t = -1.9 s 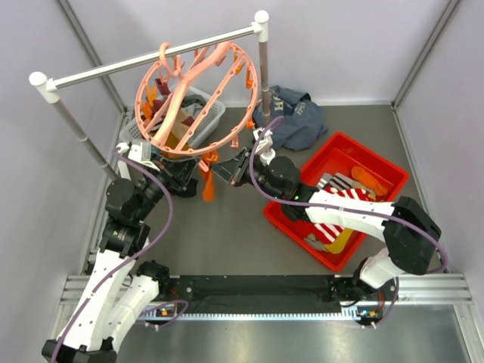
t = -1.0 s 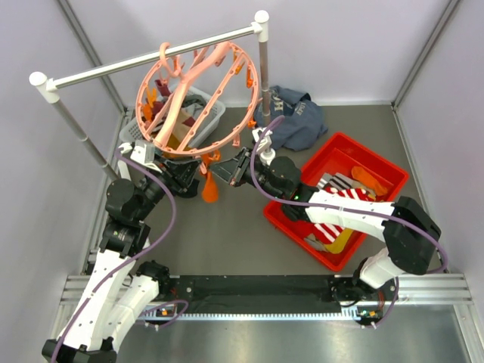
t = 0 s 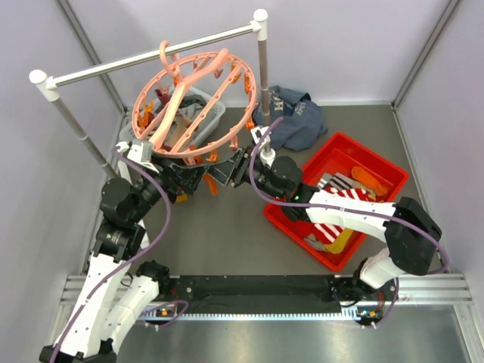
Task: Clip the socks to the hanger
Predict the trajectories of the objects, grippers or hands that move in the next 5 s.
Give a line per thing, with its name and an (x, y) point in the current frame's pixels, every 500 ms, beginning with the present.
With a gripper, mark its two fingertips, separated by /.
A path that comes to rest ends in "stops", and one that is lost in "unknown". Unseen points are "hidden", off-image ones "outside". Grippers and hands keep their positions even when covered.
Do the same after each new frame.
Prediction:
pink round clip hanger: (194, 104) (194, 106) (194, 105) (194, 104) (194, 103) (194, 102) (198, 99) (202, 98) (187, 105) (187, 108) (183, 108)
orange sock: (210, 180) (196, 179) (201, 175) (204, 171) (207, 170) (207, 170) (206, 168) (195, 164) (183, 175) (174, 183) (169, 170)
robot's left gripper: (187, 157)/(206, 164) (166, 162)/(189, 166) (161, 168)/(184, 173) (174, 165)/(194, 171) (165, 158)/(187, 160) (158, 156)/(181, 154) (153, 154)/(177, 151) (151, 153)/(176, 149) (145, 161)/(169, 158) (160, 169)/(177, 167) (161, 173)/(177, 170)
robot's right gripper: (203, 167)/(210, 165) (211, 183)/(220, 172) (217, 172)/(224, 158) (218, 168)/(223, 155) (219, 163)/(220, 149) (220, 163)/(220, 154) (220, 162)/(220, 158) (206, 166)/(208, 162) (191, 168)/(195, 164) (178, 173)/(182, 169) (176, 173)/(180, 169)

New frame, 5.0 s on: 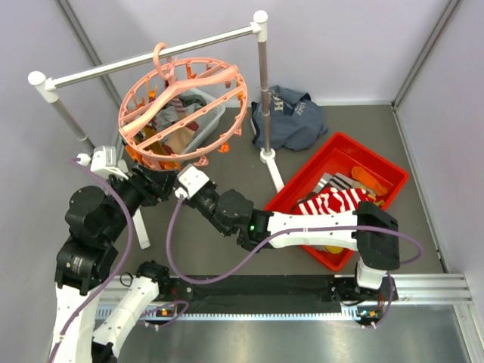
pink round clip hanger: (183, 108) (181, 110) (176, 109) (176, 106) stops
orange sock: (169, 170) hidden hidden (175, 175) (173, 178) (173, 178) (174, 178) (173, 178) (173, 178) (175, 178) (178, 179)
orange sock: (368, 180) (368, 180) (368, 180) (368, 180) (368, 180) hidden (368, 180) (369, 180) (366, 174) (317, 158) (248, 174)
robot's left gripper: (161, 173)/(177, 170) (165, 170)/(180, 166) (165, 168)/(174, 165) (168, 165)/(173, 163) (168, 162)/(173, 161) (169, 162)/(174, 161) (168, 162)/(173, 161) (168, 162)/(173, 161) (169, 162)/(173, 161) (171, 162)/(175, 161) (176, 161)/(180, 161)
robot's right gripper: (176, 173)/(180, 169) (173, 175)/(177, 171) (173, 174)/(177, 170) (173, 185)/(185, 172) (229, 194)/(250, 174) (328, 167)/(351, 168) (353, 169)/(365, 173) (359, 177)/(367, 180) (361, 172)/(361, 172) (315, 157)/(315, 157) (247, 174)/(247, 174)

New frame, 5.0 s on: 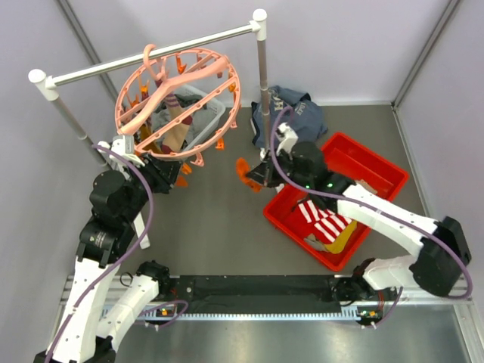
orange sock: (178, 179) (178, 179) (180, 178) (180, 178) (180, 178) (180, 178) (180, 178) hidden hidden hidden (132, 163)
orange sock: (247, 175) (214, 177) (203, 175) (201, 176) (200, 177) (200, 176) (199, 176) (198, 175) (194, 176) (182, 180) (179, 192)
robot's left gripper: (176, 161)/(180, 161) (178, 161)/(183, 160) (180, 160)/(184, 160) (180, 160)/(184, 159) (180, 160)/(185, 159) (181, 160)/(185, 160) (181, 160)/(186, 160) (178, 161)/(190, 159) (171, 163)/(190, 160) (166, 164)/(186, 161) (159, 167)/(180, 165)
robot's right gripper: (247, 174)/(247, 174) (213, 176)/(213, 176) (203, 173)/(203, 173) (200, 174)/(200, 174) (198, 174)/(198, 174) (198, 174)/(198, 174) (198, 173)/(198, 173) (197, 170)/(197, 170) (196, 172)/(204, 170) (205, 178)/(214, 167) (199, 172)/(206, 157)

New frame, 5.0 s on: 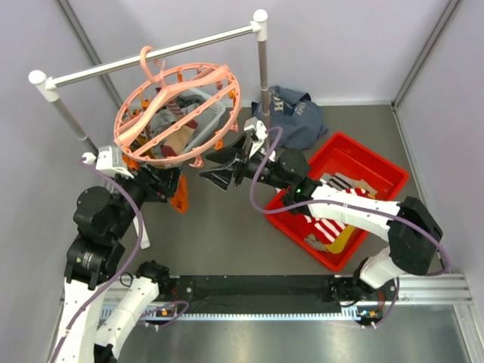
pink round clip hanger: (177, 112) (178, 110) (175, 114) (170, 119) (164, 116) (163, 118) (160, 114) (159, 110) stops
orange sock: (178, 192) (185, 185) (183, 185) hidden hidden (157, 199) (155, 195) (154, 193) (157, 192) stops
robot's left gripper: (158, 168)/(180, 165) (157, 172)/(178, 173) (165, 173)/(184, 175) (153, 179)/(173, 177) (153, 181)/(170, 177) (158, 178)/(170, 173) (162, 175)/(166, 173) (164, 169)/(168, 167) (166, 166)/(170, 165) stops
robot's right gripper: (199, 172)/(205, 157) (195, 166)/(197, 160) (187, 176)/(189, 171) (171, 184)/(176, 178) (170, 184)/(175, 179) (166, 185)/(170, 180) (167, 184)/(172, 178) (196, 206)/(213, 186) (288, 181)/(312, 174) (349, 191)/(365, 201) (352, 202)/(359, 212)

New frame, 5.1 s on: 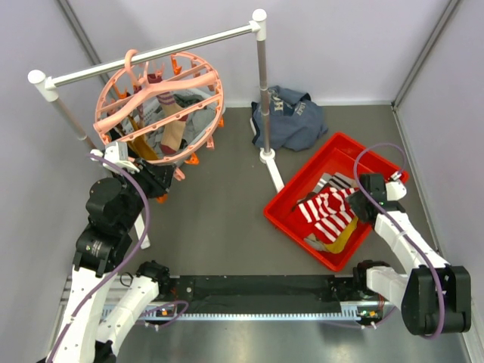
red and white striped sock: (333, 204) (331, 204) (329, 204) (329, 204) (329, 204) (327, 204) (324, 200) (297, 188) (239, 191) (208, 194) (203, 189)
robot's right gripper: (352, 201)/(359, 210) (355, 191)/(362, 200) (358, 194)/(367, 204) (365, 190)/(374, 201) (356, 189)/(364, 197) (353, 191)/(359, 197) (357, 184)/(358, 184) (307, 166)/(307, 165) (239, 187)/(239, 186) (207, 186)/(207, 185) (200, 181)/(201, 181)

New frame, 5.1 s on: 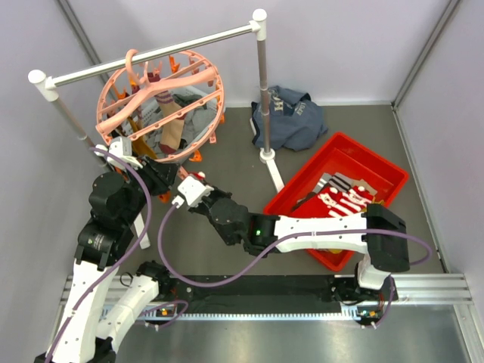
red and white striped sock: (203, 188) (200, 187) (199, 186) (197, 183) (195, 183) (196, 183) (196, 182) (195, 181) hidden hidden (193, 181)
robot's right gripper: (201, 180)/(201, 180) (199, 181)/(199, 180) (197, 181)/(198, 181) (193, 174)/(193, 173) (193, 178)/(193, 178) (195, 177)/(196, 177) (196, 177)/(196, 176) (192, 179)/(193, 178) (196, 174)/(197, 173) (190, 178)/(191, 178) (191, 175)/(191, 174)

